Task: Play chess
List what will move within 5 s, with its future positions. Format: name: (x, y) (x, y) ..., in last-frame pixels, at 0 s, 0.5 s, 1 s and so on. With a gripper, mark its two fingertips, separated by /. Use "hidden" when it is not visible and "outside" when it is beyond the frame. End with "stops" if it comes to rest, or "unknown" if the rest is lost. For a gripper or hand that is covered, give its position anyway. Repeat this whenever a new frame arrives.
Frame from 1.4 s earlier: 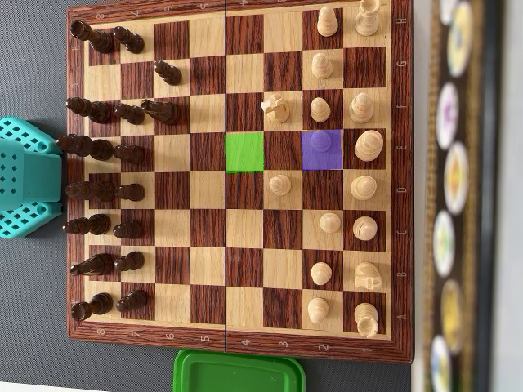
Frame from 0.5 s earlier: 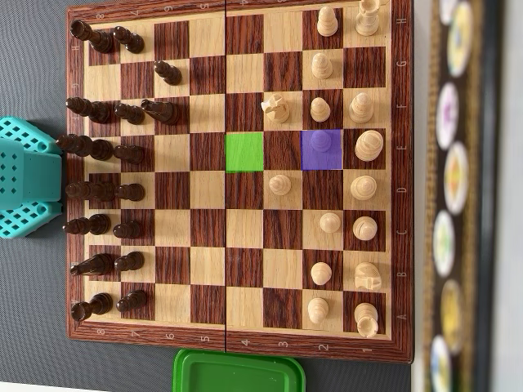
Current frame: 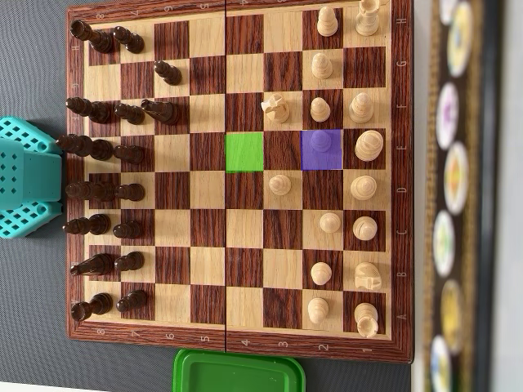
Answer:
gripper: outside outside outside outside outside outside outside (87, 61)/(91, 81) (101, 83)/(104, 100) (188, 78)/(190, 95) (272, 124)/(272, 141)

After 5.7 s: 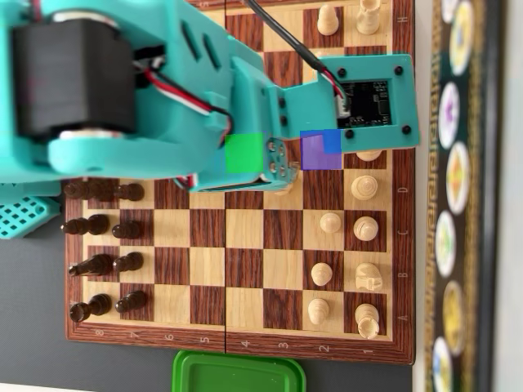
gripper: (318, 129)/(318, 145) (338, 118)/(339, 133) (343, 118)/(343, 132) (349, 119)/(349, 133) (349, 119)/(349, 133) (345, 123)/(345, 137) (352, 126)/(353, 141) (352, 128)/(353, 137) (352, 128)/(352, 131) (348, 130)/(348, 134) (324, 132)/(324, 136)

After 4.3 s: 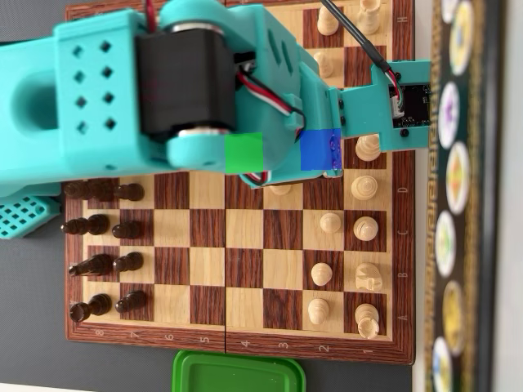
white pawn: hidden hidden (267, 152) (249, 154) (245, 154) stops
gripper: (356, 129)/(356, 133) (335, 131)/(335, 134) (303, 135)/(303, 139) (270, 139)/(270, 143) (267, 138)/(267, 141) (265, 139)/(265, 142) (264, 131)/(264, 134) (264, 131)/(264, 137) (264, 131)/(265, 139) (265, 133)/(266, 141) (269, 131)/(269, 140)

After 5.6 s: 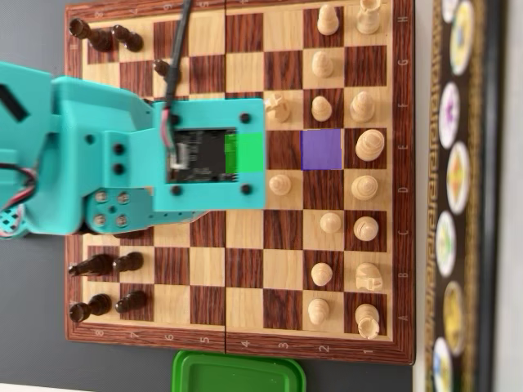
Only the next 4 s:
gripper: (232, 162)/(231, 172) (230, 158)/(229, 169) (202, 145)/(202, 160) outside outside outside outside outside outside

